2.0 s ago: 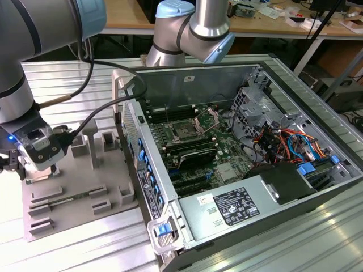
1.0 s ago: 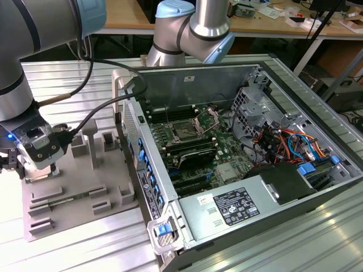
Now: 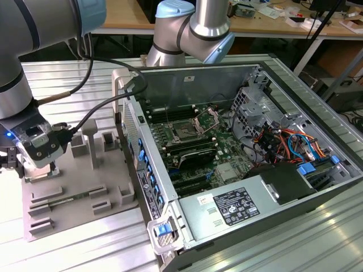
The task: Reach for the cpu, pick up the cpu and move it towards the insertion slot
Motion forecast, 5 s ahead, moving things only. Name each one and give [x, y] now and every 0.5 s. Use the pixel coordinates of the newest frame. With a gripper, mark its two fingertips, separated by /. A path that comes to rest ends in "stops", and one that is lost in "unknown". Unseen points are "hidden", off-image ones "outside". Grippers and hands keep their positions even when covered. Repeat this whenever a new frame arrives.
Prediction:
square silver CPU: [37, 171] [37, 170] [37, 169] [36, 168] [36, 167] [35, 166] [35, 165] [34, 164] stops
gripper: [50, 164]/[24, 172] [50, 164]/[23, 171] [50, 163]/[23, 170] [50, 162]/[23, 170] [49, 162]/[22, 169] [49, 161]/[22, 168] [49, 160]/[21, 167] [48, 160]/[21, 167] stops

